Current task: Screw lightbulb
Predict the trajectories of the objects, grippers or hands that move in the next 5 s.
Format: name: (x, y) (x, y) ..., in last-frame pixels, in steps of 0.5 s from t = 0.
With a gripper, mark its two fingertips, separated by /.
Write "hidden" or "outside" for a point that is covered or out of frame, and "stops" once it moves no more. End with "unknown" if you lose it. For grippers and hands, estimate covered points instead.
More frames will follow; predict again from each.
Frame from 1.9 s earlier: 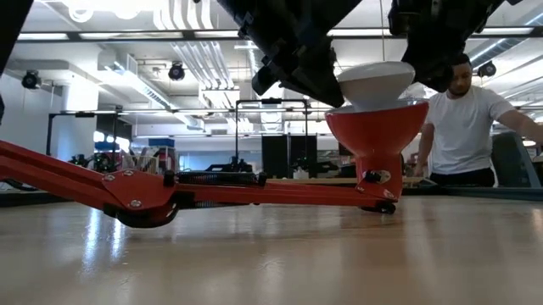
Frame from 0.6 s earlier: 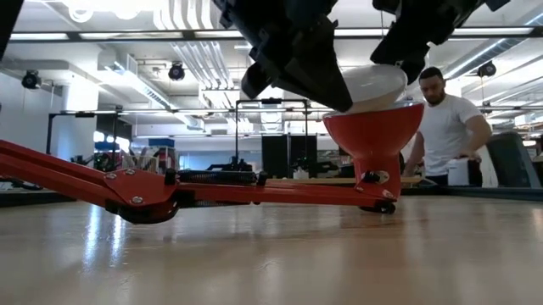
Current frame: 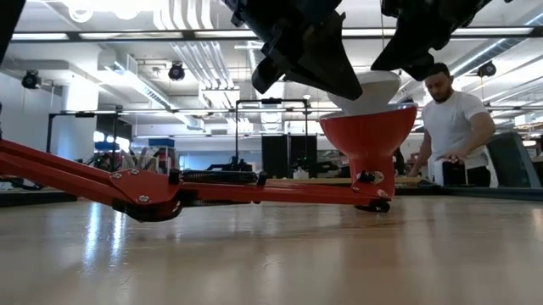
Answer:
left gripper: (359, 98)/(349, 96) (355, 104)/(345, 101) (352, 109)/(342, 106) (352, 110)/(342, 106) (349, 112)/(339, 108) (341, 118)/(331, 115) (339, 117)/(329, 115) (337, 117)/(327, 115) (335, 110)/(326, 108) (333, 103)/(324, 101) (335, 97)/(326, 95)
right gripper: (371, 68)/(378, 71) (375, 68)/(381, 72) (380, 69)/(386, 72) (388, 72)/(394, 76) (394, 84)/(400, 88) (396, 85)/(401, 88) (393, 81)/(398, 85) (389, 78)/(395, 82) (382, 73)/(388, 78) (374, 69)/(380, 73) (370, 66)/(376, 70)

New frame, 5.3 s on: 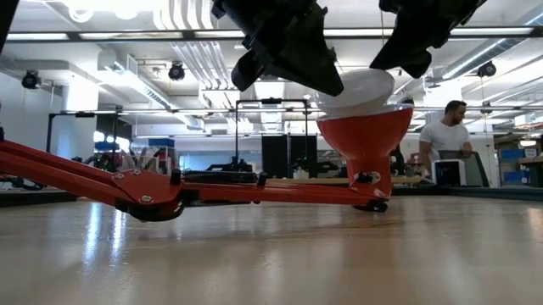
white light bulb: (356, 95) (355, 96) (356, 103) (352, 105) (340, 106) (341, 106) (341, 107) (342, 106) (346, 104) stops
red swing-arm desk lamp: (210, 174) (210, 174) (200, 175) stops
left gripper: (340, 95)/(331, 92) (341, 94)/(332, 92) (340, 97)/(331, 95) (335, 105)/(326, 103) (288, 126)/(276, 131) (290, 155)/(277, 157) (291, 184)/(278, 183) (292, 208)/(279, 205) (291, 209)/(279, 206) (294, 193)/(280, 191) (312, 154)/(291, 159)
right gripper: (369, 67)/(376, 70) (358, 38)/(365, 42) (356, 77)/(361, 80) (352, 78)/(358, 81) (352, 75)/(358, 79) (344, 79)/(350, 82) (336, 82)/(342, 85) (332, 84)/(338, 87) (338, 82)/(343, 85) stops

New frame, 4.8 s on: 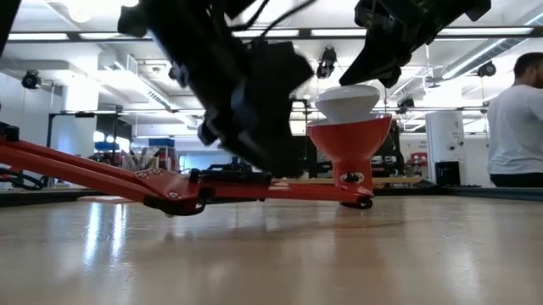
white light bulb: (348, 105) (348, 105) (349, 108) (349, 108) (350, 108) (351, 108) (352, 109) (337, 110) stops
left gripper: (298, 176)/(281, 176) (334, 121)/(307, 132) (343, 111)/(316, 122) (342, 112)/(317, 122) (342, 112)/(317, 121) (343, 112)/(318, 119) (336, 119)/(314, 125) (329, 125)/(309, 128) (329, 124)/(310, 127) (327, 124)/(309, 128) (325, 126)/(306, 129)
right gripper: (339, 82)/(344, 86) (339, 82)/(344, 86) (340, 85)/(345, 88) (350, 86)/(355, 90) (360, 88)/(365, 92) (367, 91)/(372, 94) (373, 105)/(378, 108) (373, 108)/(378, 112) (358, 96)/(363, 99) (357, 92)/(362, 95) (366, 94)/(370, 97)

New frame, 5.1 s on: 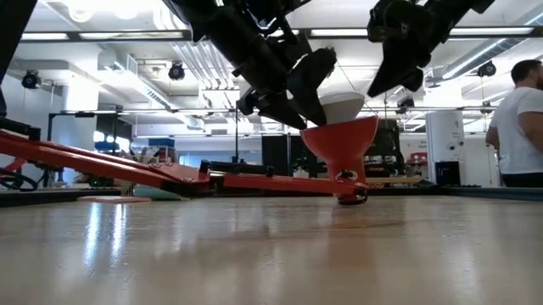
white light bulb: (337, 111) (334, 111) (332, 112) (328, 112) (326, 112) (326, 113) (325, 114) (323, 114) (321, 114) stops
red swing-arm desk lamp: (193, 164) (192, 167) (191, 170) (189, 172) (187, 174) stops
left gripper: (324, 126)/(305, 130) (315, 127)/(297, 130) (306, 128)/(288, 130) (309, 116)/(289, 120) (330, 119)/(309, 125) (324, 124)/(318, 123) (311, 130)/(305, 129) (315, 118)/(309, 116) (299, 128)/(294, 126) (302, 122)/(296, 120) (296, 127)/(290, 125)
right gripper: (367, 94)/(372, 97) (363, 92)/(367, 95) (358, 90)/(362, 93) (347, 86)/(351, 89) (337, 87)/(342, 91) (339, 90)/(344, 93) (341, 92)/(345, 96) (331, 89)/(335, 92) (328, 93)/(333, 97) (329, 93)/(334, 97) (340, 104)/(344, 108)

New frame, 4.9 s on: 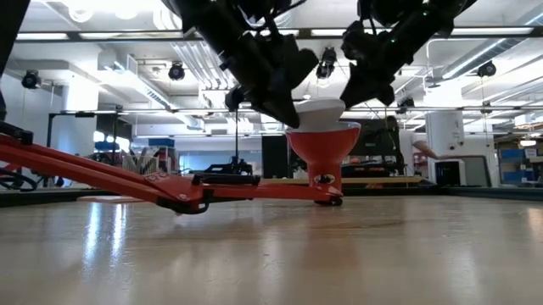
left gripper: (298, 127)/(292, 125) (288, 125)/(283, 124) (290, 129)/(284, 128) (291, 133)/(285, 131) (290, 132)/(284, 130) (289, 128)/(284, 126) (282, 128)/(276, 126) (291, 126)/(285, 124) (291, 125)/(286, 123) (292, 124)/(286, 122) (284, 130)/(279, 128)
right gripper: (338, 106)/(342, 110) (348, 96)/(352, 99) (348, 100)/(352, 104) (348, 105)/(352, 108) (333, 105)/(338, 108) (338, 106)/(342, 109) (343, 108)/(347, 111) (330, 108)/(335, 112) (329, 107)/(334, 111) (328, 106)/(333, 109) (333, 111)/(337, 115)

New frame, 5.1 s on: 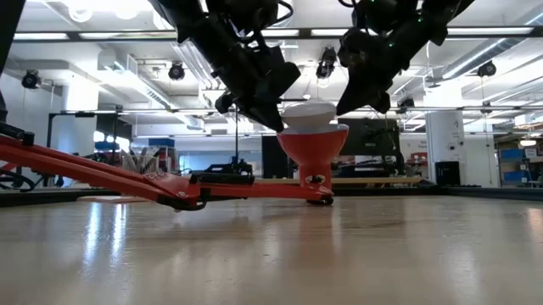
left gripper: (283, 131)/(277, 130) (271, 121)/(266, 119) (289, 127)/(284, 125) (283, 129)/(277, 128) (279, 128)/(274, 126) (278, 124)/(273, 122) (277, 119)/(272, 118) (284, 127)/(279, 126) (260, 137)/(256, 136) (288, 121)/(283, 119) (262, 128)/(257, 126)
right gripper: (334, 113)/(339, 116) (327, 96)/(332, 99) (319, 111)/(324, 114) (328, 110)/(333, 113) (326, 99)/(330, 103) (331, 101)/(336, 105) (328, 100)/(332, 104) (330, 112)/(334, 115) (341, 113)/(345, 116) (317, 108)/(322, 112) (337, 111)/(341, 114)

